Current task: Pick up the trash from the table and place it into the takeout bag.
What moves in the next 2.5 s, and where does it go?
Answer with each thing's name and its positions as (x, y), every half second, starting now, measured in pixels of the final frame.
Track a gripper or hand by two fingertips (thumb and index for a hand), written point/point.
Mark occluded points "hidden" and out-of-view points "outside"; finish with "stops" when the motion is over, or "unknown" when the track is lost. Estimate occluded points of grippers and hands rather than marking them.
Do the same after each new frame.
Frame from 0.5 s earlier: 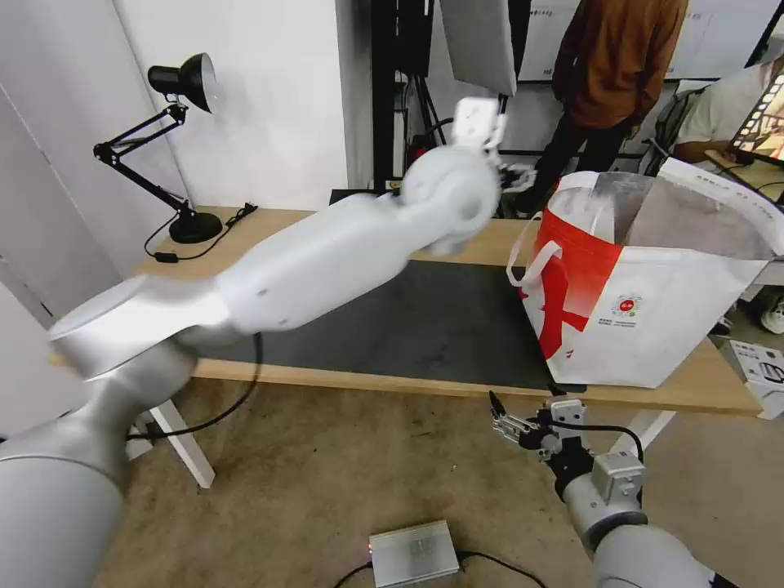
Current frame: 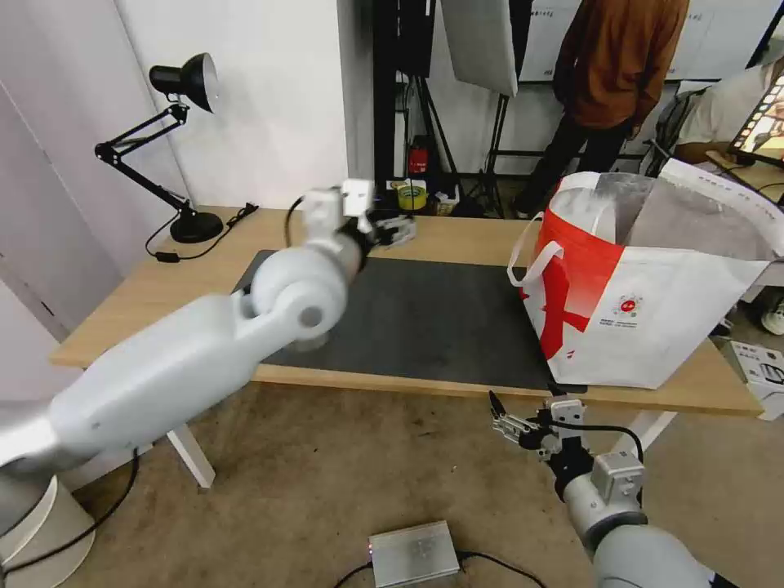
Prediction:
left robot hand: (410, 213)/(415, 225) (332, 261)/(333, 279) (292, 331)/(294, 353) (285, 347)/(288, 369) (279, 363)/(283, 385) (273, 379)/(277, 402)
robot's left gripper: (356, 210)/(413, 216) (269, 267)/(326, 267) (236, 331)/(294, 328) (219, 377)/(277, 374) (217, 386)/(275, 383) (217, 385)/(275, 382)

